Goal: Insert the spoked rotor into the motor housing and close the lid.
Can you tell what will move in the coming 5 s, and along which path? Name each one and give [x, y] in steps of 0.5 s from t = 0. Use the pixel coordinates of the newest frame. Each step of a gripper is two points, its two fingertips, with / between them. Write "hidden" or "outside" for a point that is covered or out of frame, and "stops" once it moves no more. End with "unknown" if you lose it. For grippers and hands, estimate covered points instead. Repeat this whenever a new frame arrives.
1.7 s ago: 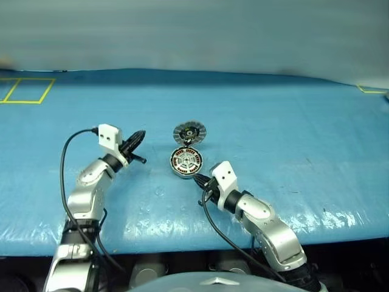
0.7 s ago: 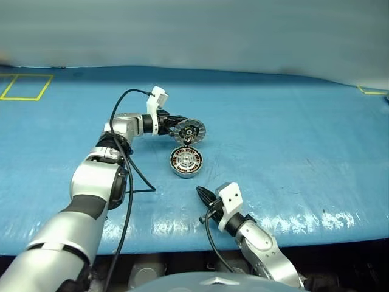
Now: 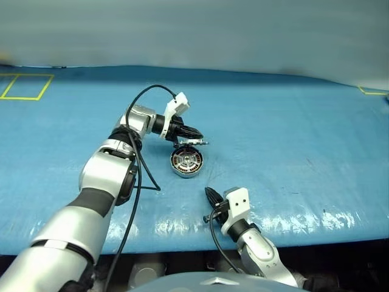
round grey motor lid: [193, 143] [192, 148] [192, 153] [192, 157] [190, 157] [187, 157] [185, 158] [183, 158] [182, 158] [184, 158] [186, 159]
left gripper: [202, 135]/[202, 137] [191, 144]/[191, 146] [179, 153]/[180, 155] [170, 163]/[171, 165] [170, 175]/[172, 176] [171, 173]/[172, 175] [171, 172]/[173, 173] [171, 171]/[173, 173] [173, 172]/[174, 173] [157, 151]/[159, 153] [172, 150]/[172, 152]
right gripper: [205, 188]/[207, 187] [205, 175]/[208, 172] [205, 162]/[210, 157] [201, 154]/[208, 145] [181, 164]/[193, 143] [179, 163]/[191, 146] [176, 161]/[188, 147] [174, 161]/[187, 146] [173, 162]/[185, 147] [175, 162]/[187, 147] [177, 162]/[190, 148]

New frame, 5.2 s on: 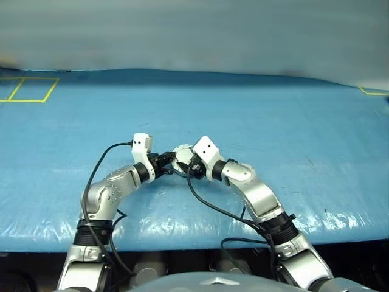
round metal motor housing: [187, 162] [187, 162] [188, 162] [188, 162] [187, 162] [185, 162] [185, 161] [186, 145] [178, 137] [171, 141] [167, 134]
round grey motor lid: [187, 159] [188, 159] [188, 159] [188, 159] [187, 159] [185, 158] [184, 157] [185, 141] [177, 133] [171, 137] [167, 130]
left gripper: [176, 153]/[176, 155] [176, 152]/[176, 155] [177, 152]/[177, 155] [177, 152]/[177, 155] [176, 152]/[176, 155] [173, 149]/[173, 152] [163, 139]/[163, 143] [168, 141]/[168, 154] [172, 139]/[174, 155] [173, 134]/[177, 153] [170, 125]/[174, 142]
right gripper: [177, 162]/[190, 148] [186, 162]/[194, 155] [194, 161]/[198, 162] [198, 160]/[199, 165] [196, 159]/[197, 165] [195, 159]/[197, 166] [196, 158]/[197, 165] [197, 144]/[198, 151] [190, 136]/[192, 146] [184, 141]/[186, 151] [187, 151]/[196, 154]

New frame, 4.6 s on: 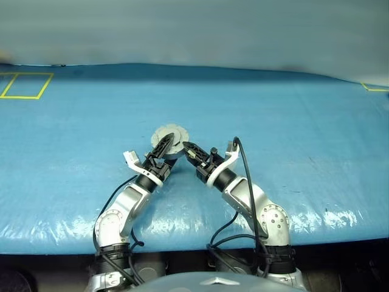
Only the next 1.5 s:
round metal motor housing: [170, 142] [166, 131] [162, 121] [162, 114]
round grey motor lid: [170, 139] [166, 128] [162, 117] [162, 112]
left gripper: [173, 133]/[177, 153] [170, 122]/[173, 139] [166, 111]/[168, 125] [166, 105]/[167, 117]
right gripper: [183, 142]/[185, 151] [188, 153]/[198, 155] [193, 164]/[211, 158] [199, 172]/[224, 161]

